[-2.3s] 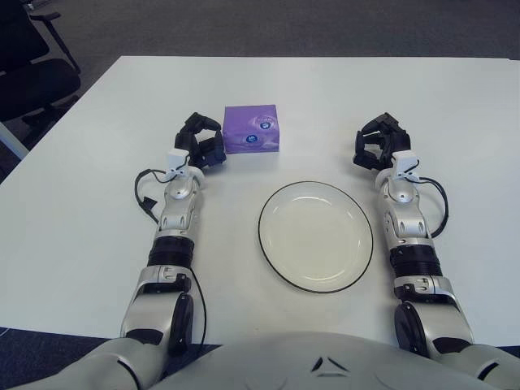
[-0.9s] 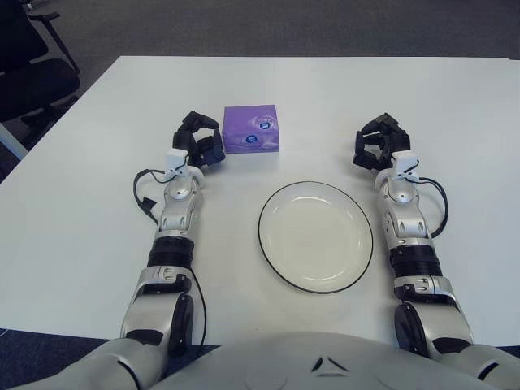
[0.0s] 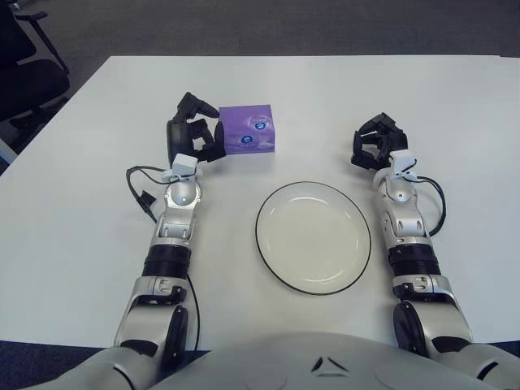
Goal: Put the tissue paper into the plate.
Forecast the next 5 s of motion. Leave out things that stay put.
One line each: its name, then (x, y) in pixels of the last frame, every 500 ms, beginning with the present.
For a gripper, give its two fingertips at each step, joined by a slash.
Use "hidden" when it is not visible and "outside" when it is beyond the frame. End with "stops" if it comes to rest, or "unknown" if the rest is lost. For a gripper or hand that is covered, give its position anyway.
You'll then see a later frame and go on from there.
left gripper: (220, 123)/(218, 115) (231, 127)/(227, 117) (238, 118)/(232, 94) (241, 114)/(236, 78) (245, 118)/(242, 77) (255, 120)/(257, 79) (266, 122)/(272, 82) (274, 124)/(284, 85) (272, 124)/(281, 93) (269, 124)/(276, 98) (267, 125)/(272, 102)

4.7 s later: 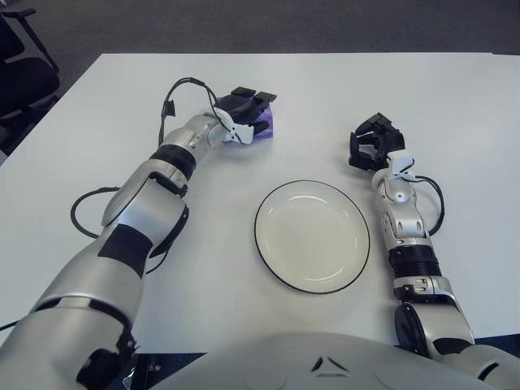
purple tissue pack: (245, 119) (245, 120) (243, 120) (244, 119) (251, 115) (259, 110) (271, 109) (284, 119) (298, 147) (307, 183) (304, 197)
white plate with dark rim: (313, 237) (313, 237) (313, 237) (313, 237) (313, 237) (313, 237) (313, 237) (313, 237) (311, 237) (305, 236) (302, 237)
left gripper: (268, 124)/(274, 99) (266, 125)/(271, 103) (265, 130)/(267, 111) (267, 134)/(269, 115) (272, 134)/(276, 113) (278, 135)/(284, 111) (286, 138)/(294, 112) (292, 149)/(306, 123) (296, 173)/(318, 151) (292, 206)/(320, 191) (292, 220)/(319, 211)
right gripper: (353, 134)/(357, 132) (352, 134)/(356, 132) (351, 135)/(355, 133) (351, 135)/(355, 133) (351, 135)/(355, 134) (351, 136)/(354, 134) (350, 136)/(353, 134) (350, 136)/(353, 135) (349, 136)/(353, 134) (345, 135)/(349, 134) (341, 134)/(345, 133)

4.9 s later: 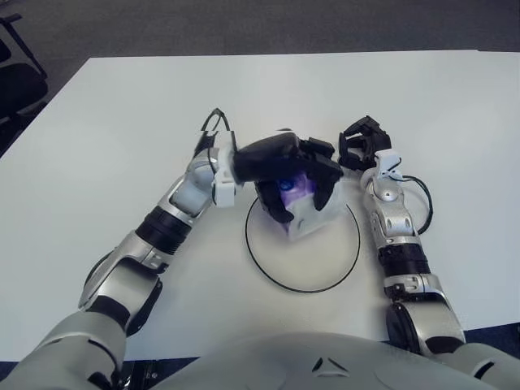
purple tissue pack: (304, 195) (307, 204) (308, 207) (306, 201) (302, 191) (297, 181) (294, 181) (291, 180) (286, 181) (281, 182) (280, 181)
white plate with dark rim: (302, 236) (301, 238) (300, 233) (297, 221) (293, 209) (288, 197) (287, 198) (285, 200) (284, 202) stops
left gripper: (292, 218)/(318, 209) (292, 230)/(319, 222) (292, 233)/(318, 226) (291, 226)/(316, 217) (291, 216)/(312, 204) (290, 206)/(309, 192) (289, 206)/(307, 192) (287, 206)/(305, 192) (285, 210)/(306, 193) (282, 216)/(311, 190) (281, 216)/(331, 178)

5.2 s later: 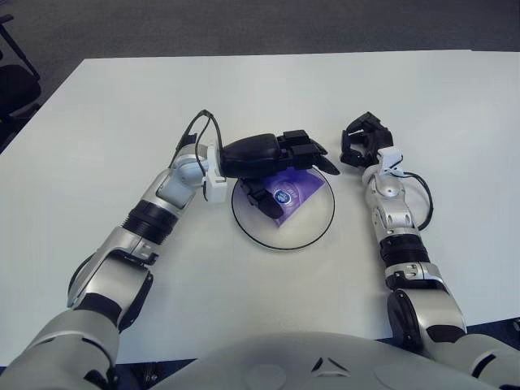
left gripper: (280, 215)/(339, 173) (278, 212)/(343, 158) (267, 197)/(331, 134) (252, 174)/(310, 104) (233, 143)/(283, 73) (209, 108)/(246, 53) (189, 89)/(220, 61) (184, 98)/(216, 95) (188, 107)/(216, 120) (196, 114)/(209, 115) (202, 120)/(203, 111)

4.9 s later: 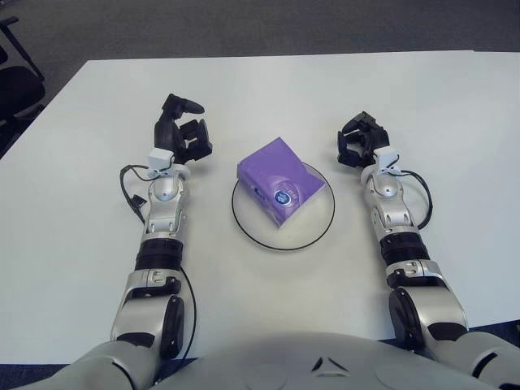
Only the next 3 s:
left gripper: (202, 120)/(203, 111) (203, 121)/(205, 110) (209, 124)/(210, 114) (210, 126)/(212, 117) (210, 128)/(213, 120) stops

